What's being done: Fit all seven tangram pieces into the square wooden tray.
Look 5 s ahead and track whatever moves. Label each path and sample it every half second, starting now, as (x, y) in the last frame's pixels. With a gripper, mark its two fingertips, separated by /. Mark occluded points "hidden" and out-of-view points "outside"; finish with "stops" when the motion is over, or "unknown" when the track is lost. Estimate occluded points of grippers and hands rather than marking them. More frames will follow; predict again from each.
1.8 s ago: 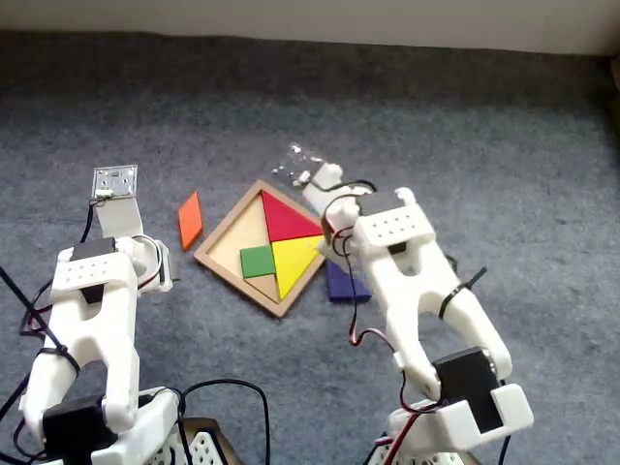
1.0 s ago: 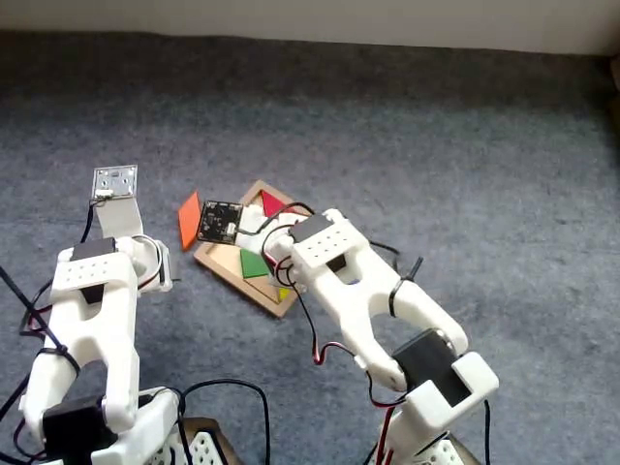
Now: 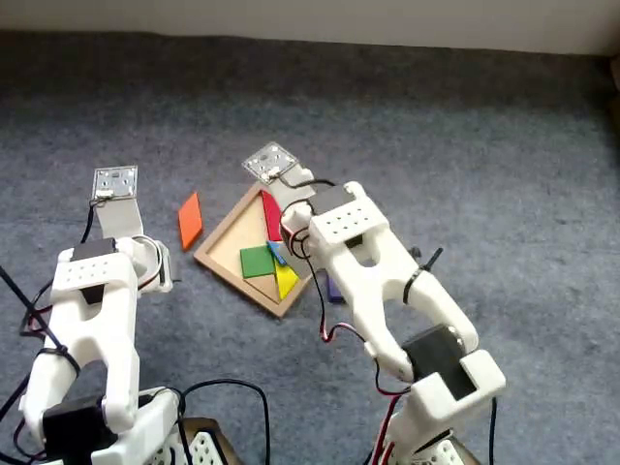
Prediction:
left gripper: (126, 277)/(139, 276) (126, 277)/(139, 276) (126, 277)/(140, 276) (126, 277)/(141, 276) (126, 277)/(149, 276) (128, 277)/(178, 277) stops
right gripper: (305, 242)/(289, 258) (307, 238)/(292, 255) (306, 236)/(291, 251) (304, 233)/(290, 247) (301, 230)/(286, 244) (291, 230)/(277, 243) (296, 240)/(280, 254) (298, 252)/(283, 265) (285, 247)/(272, 260) (270, 236)/(258, 248) (270, 239)/(258, 250)

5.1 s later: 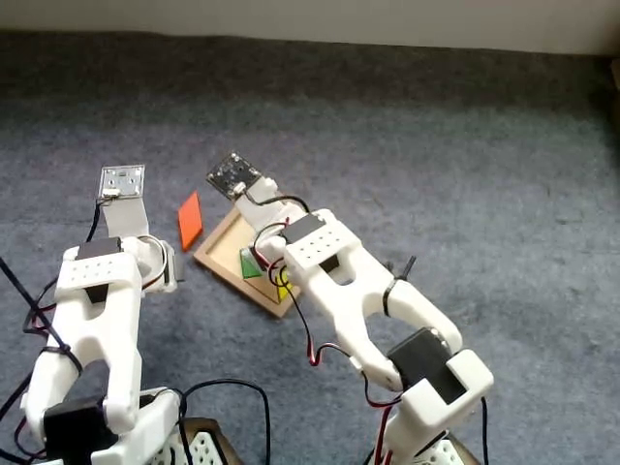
small blue triangle: hidden (246, 235) (246, 234) (246, 231) (245, 228) (245, 231) (244, 221) (247, 225) (249, 228) hidden (274, 250)
square wooden tray: (268, 248) (268, 248) (268, 248) (269, 248) (269, 249) (269, 249) (269, 249) (269, 249) (270, 249) (272, 252) (281, 261)
right gripper: (271, 241)/(260, 253) (267, 245)/(256, 257) (264, 236)/(253, 248) (267, 235)/(255, 247) (269, 233)/(258, 245) (251, 216)/(239, 228) (259, 229)/(247, 240) (253, 207)/(241, 218) (251, 196)/(239, 206) (262, 223)/(250, 235) (280, 229)/(269, 240)

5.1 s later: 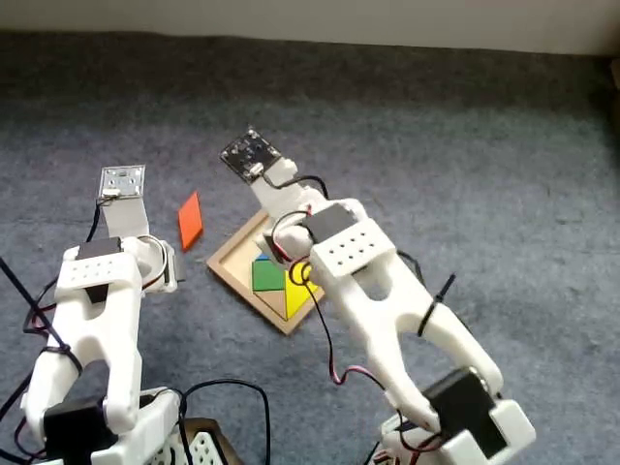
right gripper: (285, 230)/(273, 241) (358, 295)/(339, 312) (362, 316)/(340, 337) (362, 314)/(339, 336) (355, 301)/(332, 323) (356, 300)/(334, 321) (363, 298)/(341, 319) (364, 306)/(342, 327) stops

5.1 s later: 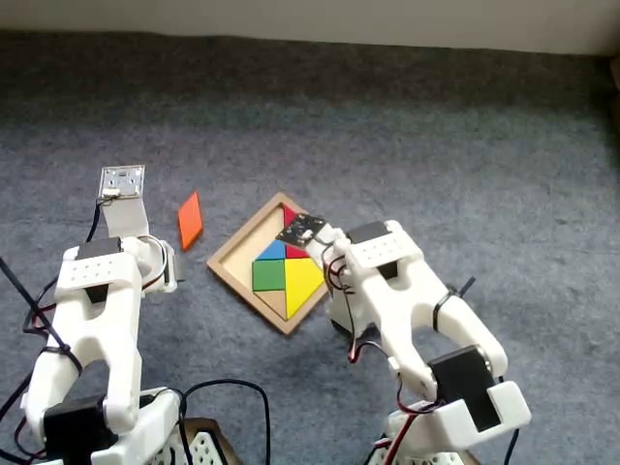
left gripper: (131, 277)/(182, 277) (131, 277)/(182, 277) (131, 277)/(182, 277) (131, 277)/(183, 278) (131, 277)/(183, 278) (131, 277)/(183, 278) (131, 277)/(183, 278) (131, 277)/(182, 277) (131, 277)/(182, 277) (125, 260)/(165, 259) (150, 229)/(189, 231)
right gripper: (364, 307)/(345, 327) (350, 286)/(331, 304) (279, 258)/(258, 273) (248, 244)/(221, 251) (241, 245)/(215, 253) (262, 252)/(237, 265) (325, 239)/(295, 249) (394, 279)/(361, 284) (434, 302)/(406, 302) (437, 321)/(411, 319) (438, 315)/(403, 304)

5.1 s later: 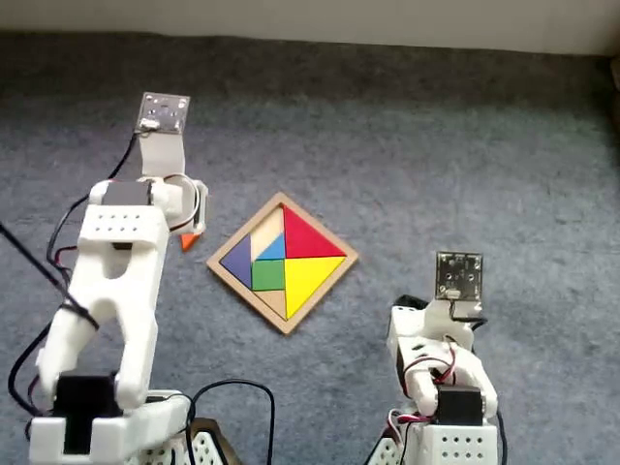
orange parallelogram: (190, 220) (190, 220) (185, 222) (177, 225) (168, 228) (169, 229) (202, 225) (242, 221) (261, 230) (263, 234) (266, 232)
left gripper: (157, 222)/(197, 225) (169, 223)/(215, 227) (169, 226)/(215, 229) (162, 231)/(201, 231) (155, 235)/(188, 233) (158, 234)/(186, 233) (191, 227)/(216, 232) (230, 218)/(253, 231) (248, 226)/(269, 241) (250, 229)/(271, 245) (247, 220)/(274, 238)

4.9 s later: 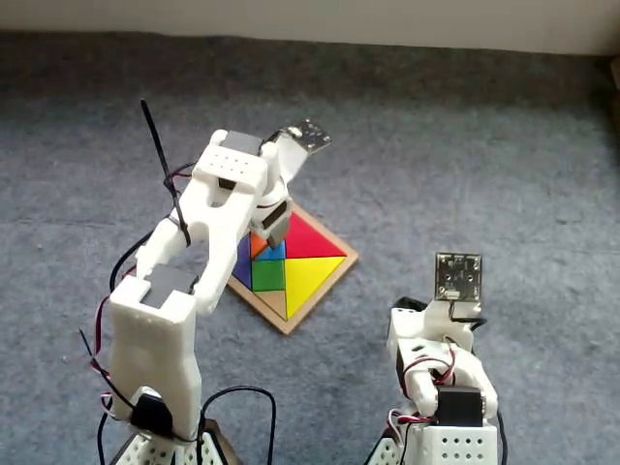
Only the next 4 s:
left gripper: (249, 227)/(274, 246) (236, 210)/(265, 224) (200, 256)/(220, 268) (164, 298)/(177, 304) (160, 316)/(173, 321) (156, 334)/(169, 338) (155, 343)/(168, 346) stops
right gripper: (438, 313)/(400, 301) (436, 311)/(399, 303) (436, 313)/(399, 305) (437, 315)/(399, 306) (435, 319)/(396, 314) (433, 323)/(393, 321) stops

